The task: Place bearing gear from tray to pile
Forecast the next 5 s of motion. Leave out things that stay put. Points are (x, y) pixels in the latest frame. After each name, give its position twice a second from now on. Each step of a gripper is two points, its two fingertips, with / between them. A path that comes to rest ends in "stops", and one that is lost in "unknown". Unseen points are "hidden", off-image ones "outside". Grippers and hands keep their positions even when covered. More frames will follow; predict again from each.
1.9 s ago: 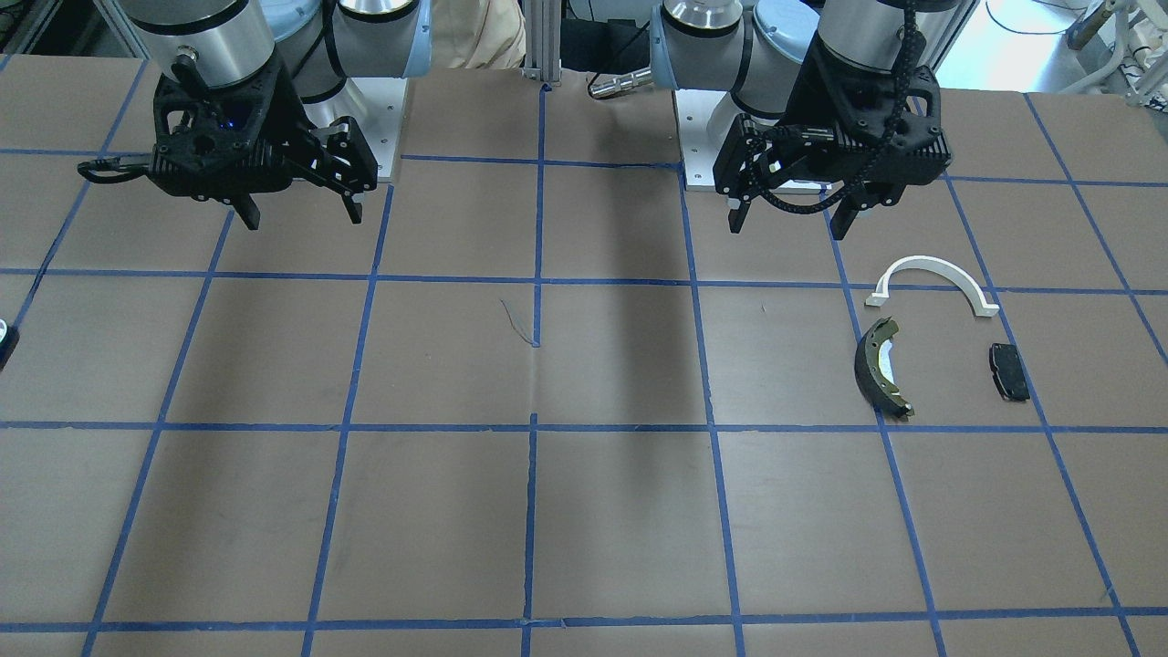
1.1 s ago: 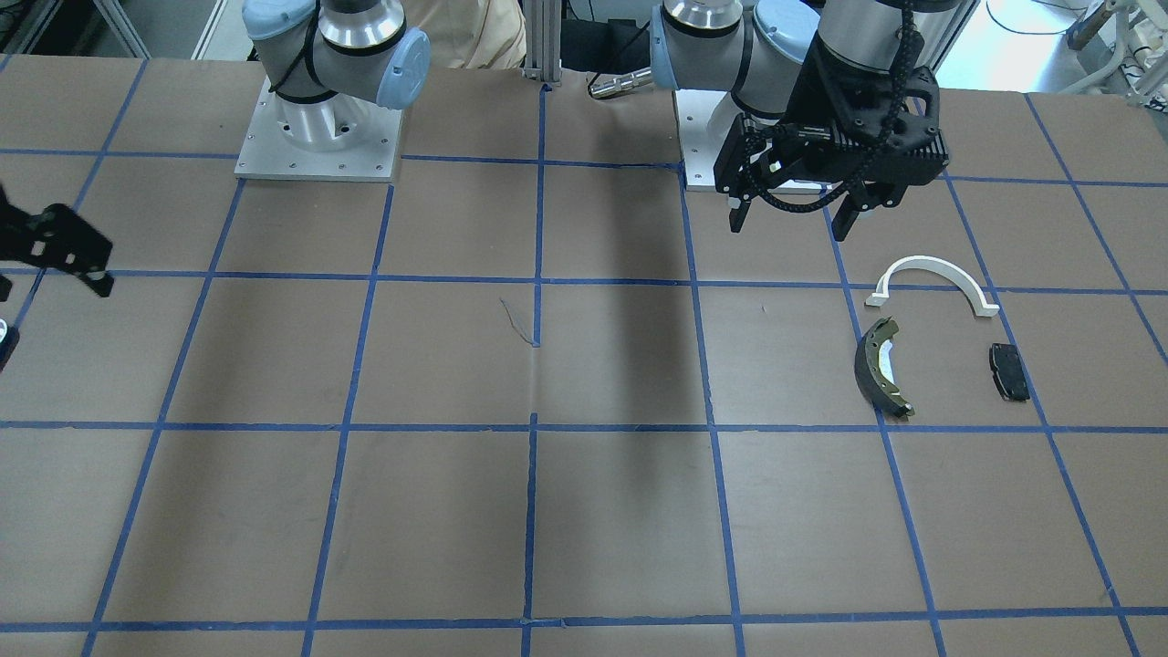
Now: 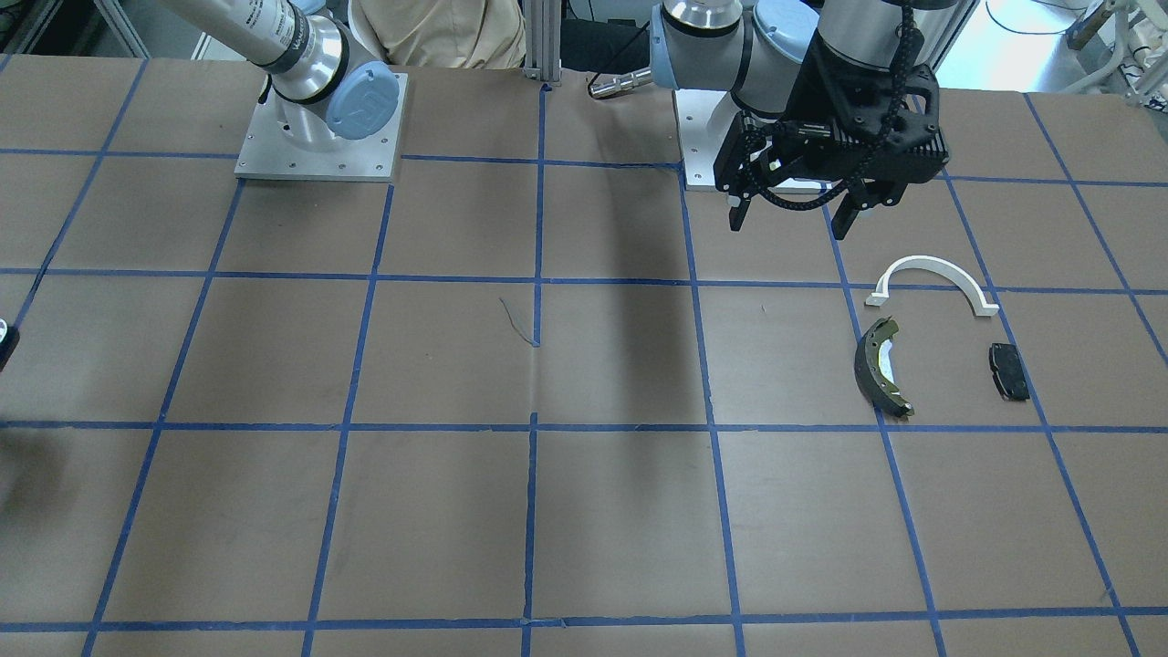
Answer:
robot's left gripper: (830, 236)/(737, 227) (830, 236)/(737, 227) (830, 236)/(737, 227) (829, 236)/(736, 227) (830, 235)/(737, 227) (830, 235)/(737, 227) (830, 235)/(737, 227) (830, 235)/(737, 226) (837, 238)/(744, 229) (830, 297)/(747, 293) (716, 370)/(646, 373)
robot's right gripper: outside outside outside outside outside (6, 426)/outside (273, 404)/(253, 404) (487, 383)/(470, 382) (571, 372)/(555, 371) (530, 391)/(478, 391) (255, 407)/(173, 408)

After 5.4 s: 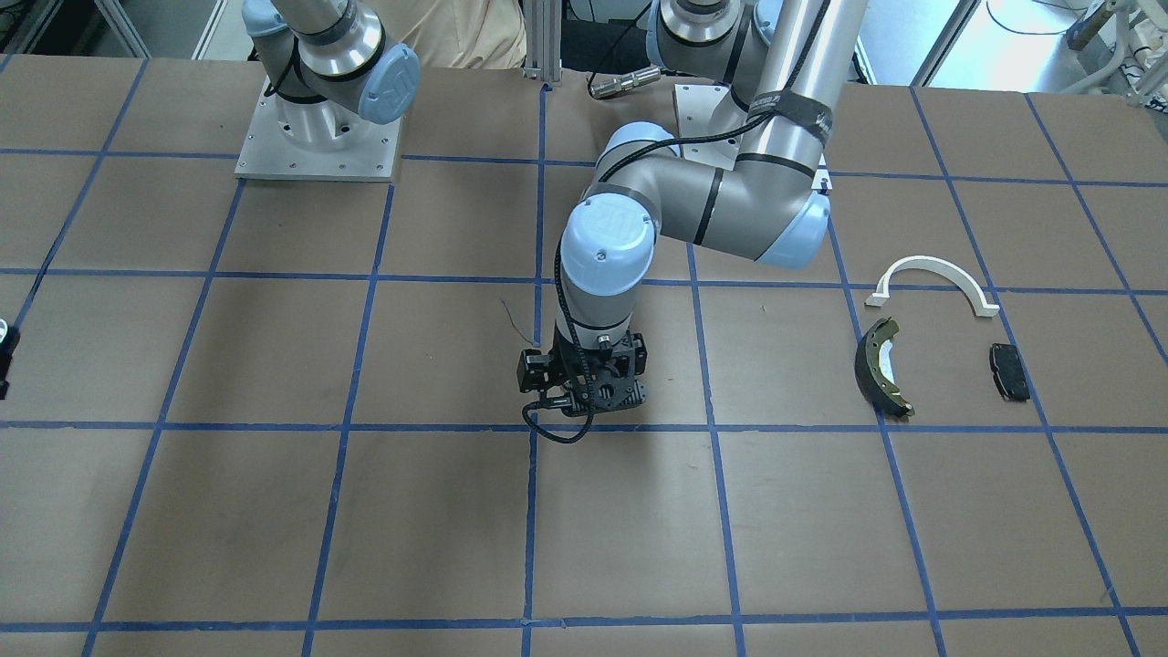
robot's left gripper: (609, 385)/(544, 395) (580, 384)/(517, 390) (590, 380)/(529, 385) (590, 385)/(539, 390) (573, 389)/(558, 391) (624, 400)/(608, 402) (797, 389)/(779, 388) (934, 379)/(917, 377) (967, 383)/(952, 380) (955, 383)/(941, 380) (969, 391)/(925, 382)
robot's right gripper: outside outside outside outside outside outside outside (244, 414)/(224, 415) (485, 392)/(468, 391) (587, 376)/(571, 375) (570, 393)/(513, 394)

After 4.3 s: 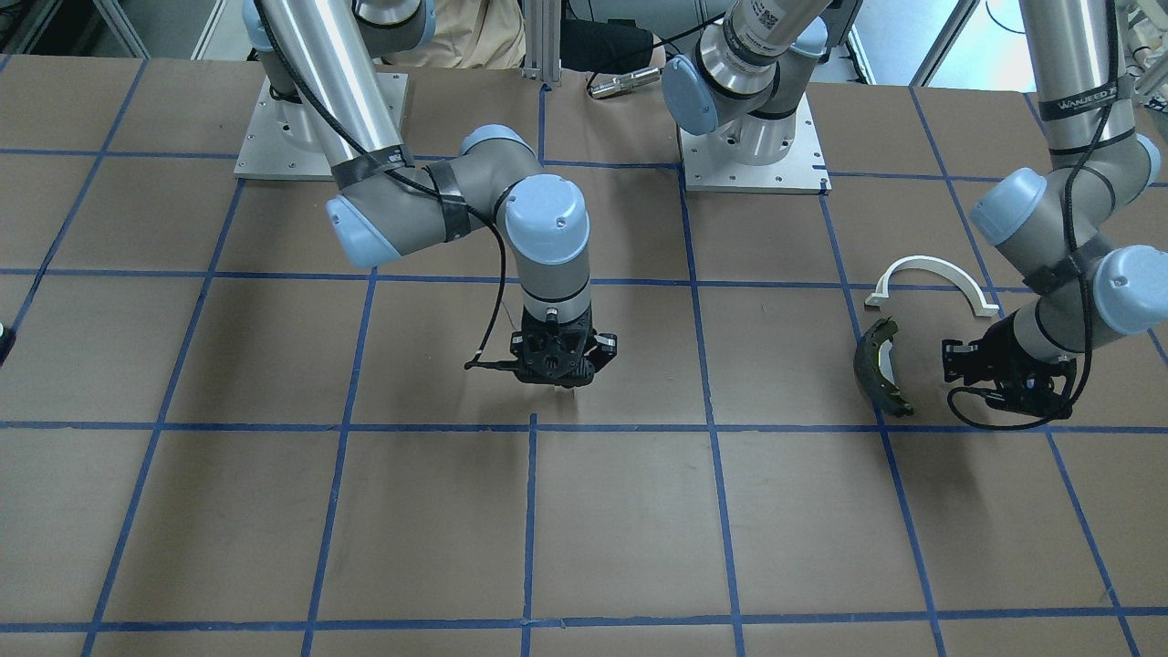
robot's left gripper: (960, 381)/(946, 378) (964, 388)/(931, 381) (942, 390)/(876, 380) (777, 373)/(711, 378) (645, 378)/(581, 383) (629, 380)/(568, 384) (615, 389)/(577, 391) (603, 391)/(587, 391) (683, 399)/(666, 399) (856, 379)/(839, 377) (955, 384)/(939, 381)
robot's right gripper: (574, 381)/(558, 380) (590, 387)/(553, 387) (451, 383)/(372, 387) (323, 293)/(229, 297) (316, 243)/(222, 239) stops

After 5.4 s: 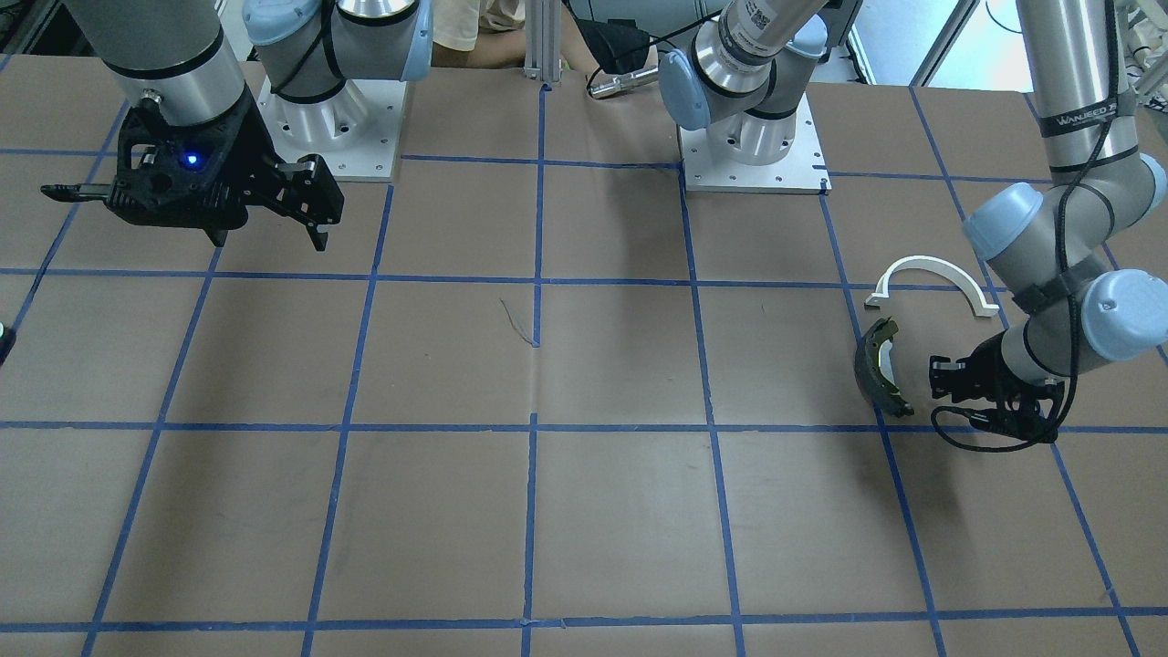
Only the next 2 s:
robot's left gripper: (948, 397)/(933, 394) (968, 393)/(920, 383) (970, 344)/(900, 335) (867, 290)/(783, 288) (831, 255)/(741, 251)

